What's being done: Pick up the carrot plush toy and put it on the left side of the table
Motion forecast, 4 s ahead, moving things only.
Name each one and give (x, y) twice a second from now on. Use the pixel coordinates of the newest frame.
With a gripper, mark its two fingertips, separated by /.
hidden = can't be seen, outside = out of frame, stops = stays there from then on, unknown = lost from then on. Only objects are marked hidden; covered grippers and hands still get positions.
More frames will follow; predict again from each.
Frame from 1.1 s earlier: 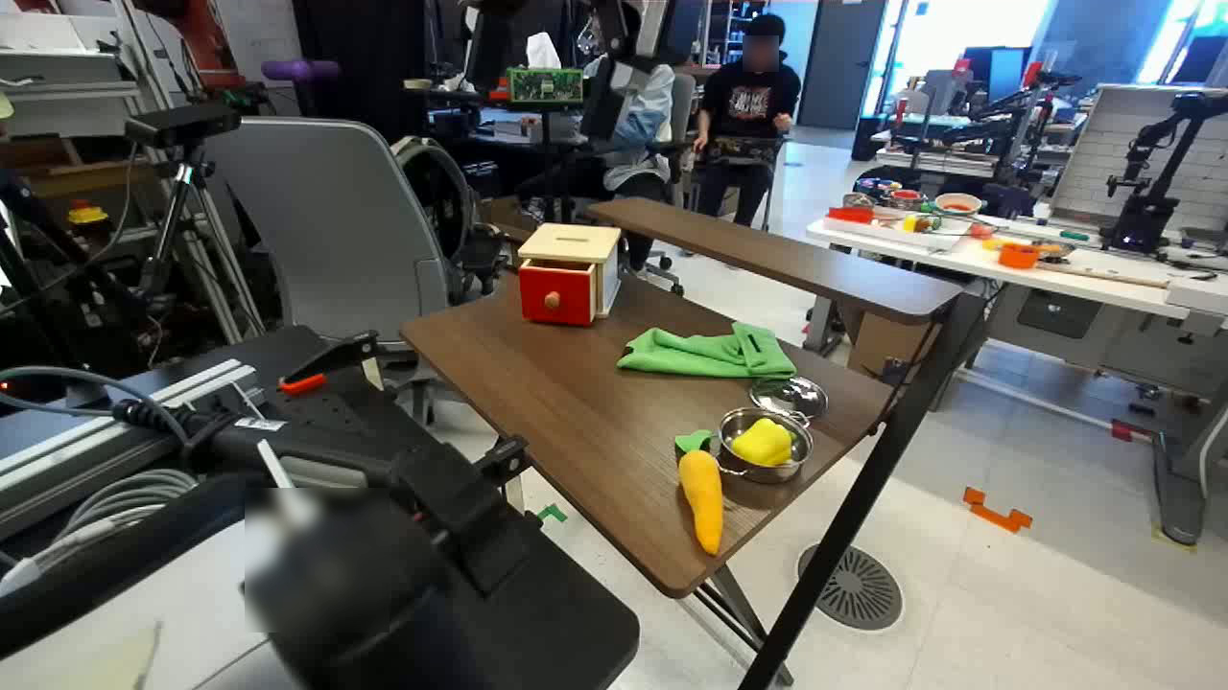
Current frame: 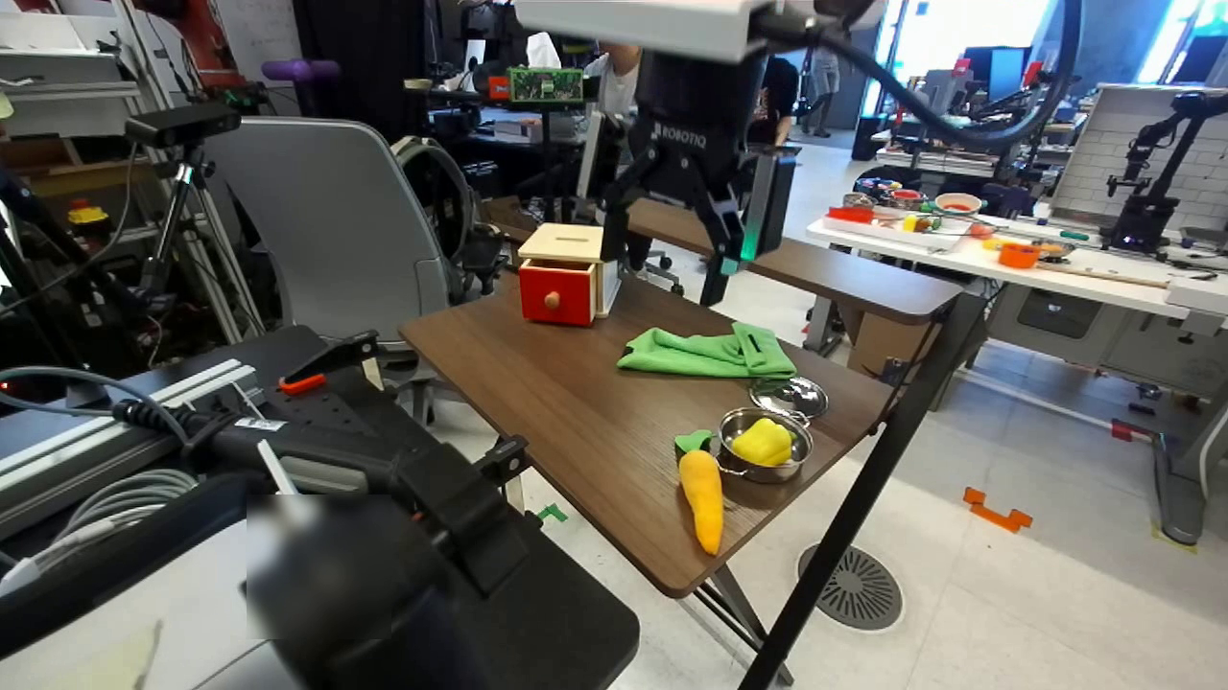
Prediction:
orange carrot plush toy: (702, 493) (702, 493) (702, 493) (702, 490) (701, 484) (697, 460) (671, 376) (612, 306) (572, 320)
gripper: (708, 302)/(616, 262) (712, 406)/(639, 363) (706, 474)/(640, 426) (719, 505)/(658, 461) (710, 497)/(687, 482) (700, 483)/(693, 478) (682, 378)/(675, 374) (611, 310)/(605, 307) (565, 321)/(559, 319)

